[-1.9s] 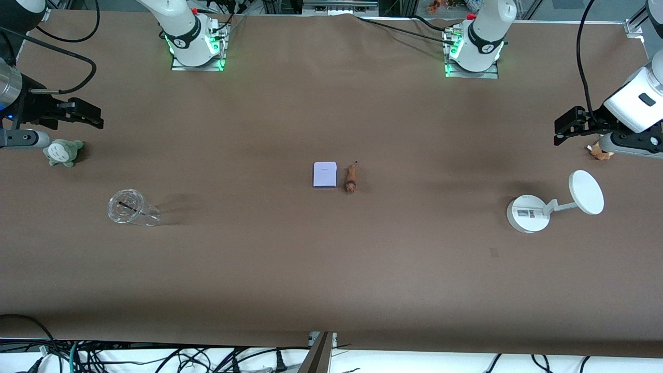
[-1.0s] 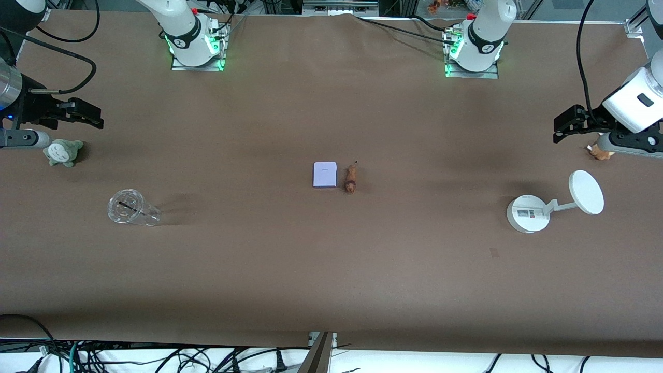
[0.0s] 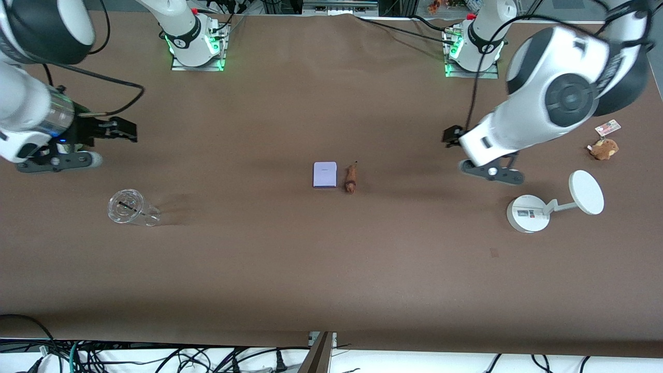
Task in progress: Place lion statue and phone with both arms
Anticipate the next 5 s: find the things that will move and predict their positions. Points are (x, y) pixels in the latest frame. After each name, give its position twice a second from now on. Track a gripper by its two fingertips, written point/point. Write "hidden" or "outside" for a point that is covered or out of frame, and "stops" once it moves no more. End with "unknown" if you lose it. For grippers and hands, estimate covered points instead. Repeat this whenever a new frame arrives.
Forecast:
brown lion statue: (351, 178) hidden hidden hidden hidden hidden hidden hidden hidden hidden (498, 210)
robot's left gripper: (449, 143)/(484, 152) (378, 160)/(408, 170) (348, 170)/(374, 179) (339, 172)/(361, 178) (348, 177)/(357, 179) (407, 184)/(418, 186) (475, 197)/(486, 198) (492, 207)/(503, 208) (493, 211)/(503, 212) (486, 211)/(509, 212) (494, 208)/(527, 211)
robot's right gripper: (94, 143)/(134, 139) (120, 156)/(158, 150) (127, 165)/(164, 161) (169, 183)/(203, 179) (193, 189)/(226, 186) (226, 190)/(257, 187) (263, 185)/(292, 185) (298, 176)/(325, 177) (307, 173)/(334, 172) stops

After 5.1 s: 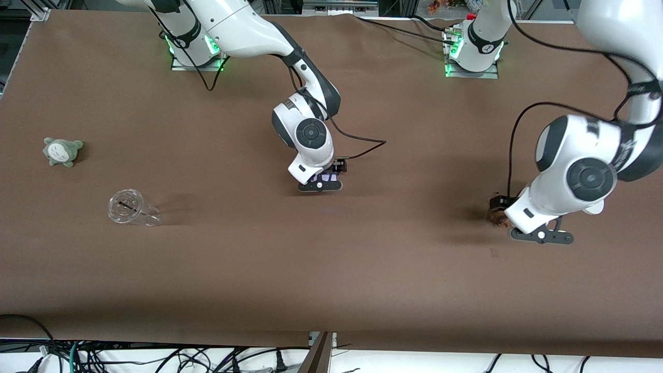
lavender folded phone: (325, 174) (325, 174) (318, 182) (272, 207) (221, 222) (196, 223) (192, 220) stops
robot's left gripper: (497, 208)/(531, 211) (529, 186)/(573, 191) (534, 172)/(580, 177) (532, 163)/(579, 169) (539, 145)/(584, 148) (541, 140)/(584, 142) (538, 139)/(581, 142) stops
robot's right gripper: (311, 174)/(337, 173) (311, 175)/(337, 174) (311, 178)/(334, 178) (258, 209)/(281, 208) (202, 225)/(227, 223) (182, 224)/(206, 223) (178, 220)/(202, 220) (176, 216)/(204, 216) (163, 220)/(193, 218) (108, 202)/(144, 199) (88, 184)/(123, 182)

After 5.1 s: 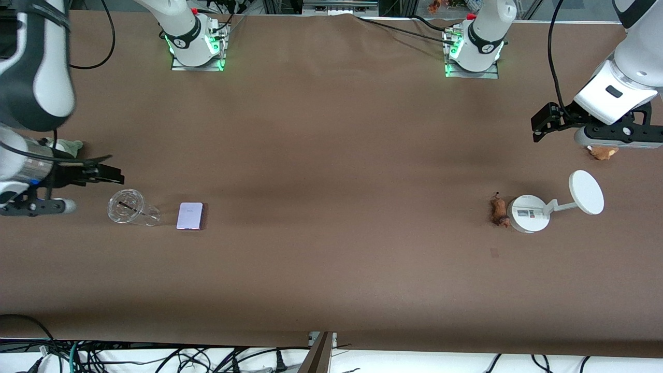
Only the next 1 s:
robot's right gripper: (85, 181)/(120, 180) (71, 146)/(108, 144) (65, 129)/(103, 127)

